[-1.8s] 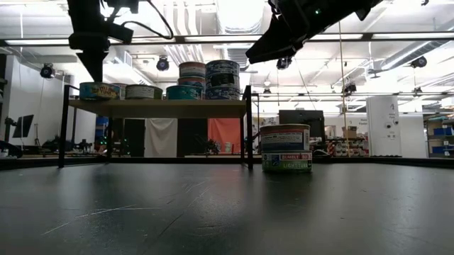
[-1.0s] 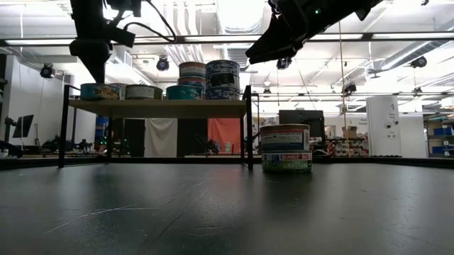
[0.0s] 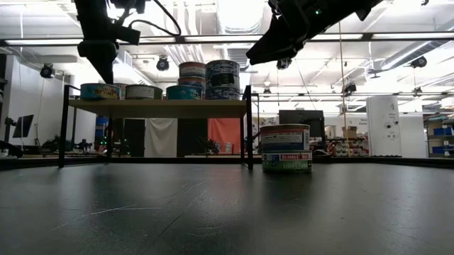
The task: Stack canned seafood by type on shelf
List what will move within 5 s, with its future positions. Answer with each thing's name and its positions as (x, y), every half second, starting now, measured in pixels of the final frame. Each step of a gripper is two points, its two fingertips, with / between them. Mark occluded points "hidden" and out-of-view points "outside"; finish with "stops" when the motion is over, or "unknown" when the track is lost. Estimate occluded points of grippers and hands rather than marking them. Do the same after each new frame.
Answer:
green tuna can: (287, 161) (287, 161) (287, 161) (287, 161) (287, 161) (287, 161) (287, 161) (287, 161) (287, 161) (282, 161) (277, 159)
left gripper: (110, 86)/(112, 84) (111, 87)/(113, 86) (116, 90)/(118, 88) (116, 89)/(118, 88) (126, 67)/(128, 66) (155, 47)/(157, 45) (158, 45)/(160, 42) (156, 57)/(158, 53) (153, 72)/(155, 68) (159, 74)/(162, 70) (168, 74)/(170, 68)
right gripper: (247, 55)/(251, 64) (247, 55)/(251, 64) (247, 55)/(251, 64) (247, 55)/(251, 64) (248, 55)/(252, 65) (273, 87)/(279, 96) (287, 107)/(292, 113) (286, 114)/(293, 119) (290, 115)/(298, 120) (291, 118)/(299, 123) (292, 120)/(299, 125)

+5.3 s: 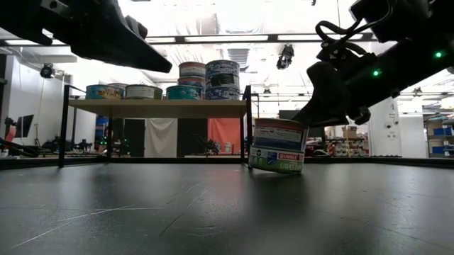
orange and blue can: (280, 135) (282, 131) (289, 142) (290, 144) (291, 145) (292, 146) (292, 146) (292, 146) (292, 146) (292, 144) (286, 81)
green tuna can: (277, 159) (275, 156) (248, 145) stops
left gripper: (169, 72)/(172, 67) (182, 79)/(184, 72) (208, 99)/(210, 93) (207, 99)/(209, 93) (207, 100)/(209, 93) (194, 88)/(196, 82) (162, 65)/(165, 60) (149, 63)/(151, 57) (142, 60)/(144, 53) stops
right gripper: (292, 120)/(299, 125) (297, 118)/(304, 124) (302, 139)/(309, 146) (307, 138)/(314, 145) (313, 138)/(319, 144) (306, 111)/(319, 118) (274, 80)/(301, 90) (269, 100)/(303, 108) (268, 128)/(304, 130) (272, 141)/(303, 135) (278, 75)/(298, 69)

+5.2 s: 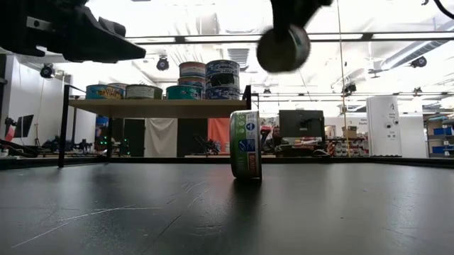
orange and blue can: (283, 49) (242, 25) (215, 14) (208, 25) (202, 37) (198, 44) (198, 46) stops
left gripper: (144, 57)/(146, 51) (146, 67)/(148, 60) (148, 64)/(150, 58) (150, 44)/(152, 38) (153, 24)/(153, 18) (155, 12)/(155, 6) stops
right gripper: (280, 43)/(297, 37) (241, 19)/(251, 15) (216, 12)/(222, 5) (212, 26)/(216, 15) (208, 41)/(211, 25) (205, 51)/(207, 32) stops

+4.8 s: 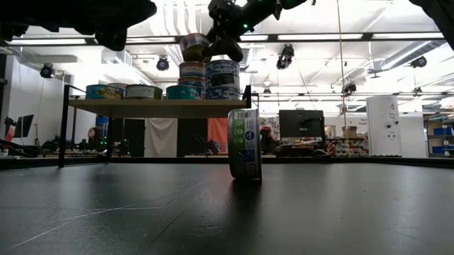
right gripper: (203, 54)/(206, 36) (203, 52)/(206, 33) (203, 58)/(206, 41) (202, 59)/(206, 43) (201, 59)/(205, 43) (196, 59)/(204, 42) (191, 58)/(203, 40) (187, 56)/(201, 39) (189, 52)/(201, 39) stops

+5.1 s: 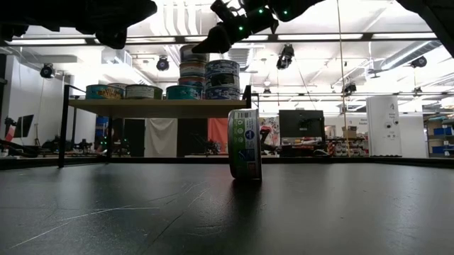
left gripper: (155, 11)/(155, 5) (155, 11)/(155, 5) (155, 11)/(155, 5) (157, 13)/(157, 6) (160, 17)/(160, 10) (190, 21)/(191, 13) (199, 64)/(202, 57) (211, 64)/(216, 57) (228, 88)/(245, 71) (237, 122)/(276, 108) (226, 130)/(265, 123)
right gripper: (192, 50)/(201, 44) (194, 45)/(201, 41) (225, 31)/(222, 18) (248, 38)/(249, 24) (289, 72)/(287, 69) (298, 89)/(294, 85) (294, 118)/(291, 114) (284, 159)/(280, 154) (279, 154)/(275, 148) stops

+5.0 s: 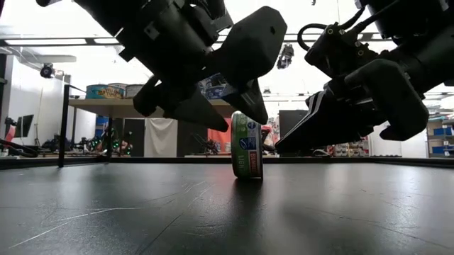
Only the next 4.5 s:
green tuna can: (247, 145) (244, 144) (241, 143) (225, 131) (189, 100) (169, 35) hidden hidden (181, 0) hidden
left gripper: (226, 130)/(265, 123) (227, 133)/(260, 130) (228, 137)/(255, 137) (214, 130)/(232, 127) (178, 105)/(183, 92) outside outside outside (174, 4)/(174, 0) outside
right gripper: (278, 152)/(275, 146) (280, 154)/(277, 148) (282, 155)/(279, 149) (274, 130)/(271, 124) (250, 67)/(247, 59) (251, 34)/(247, 27) outside outside outside outside

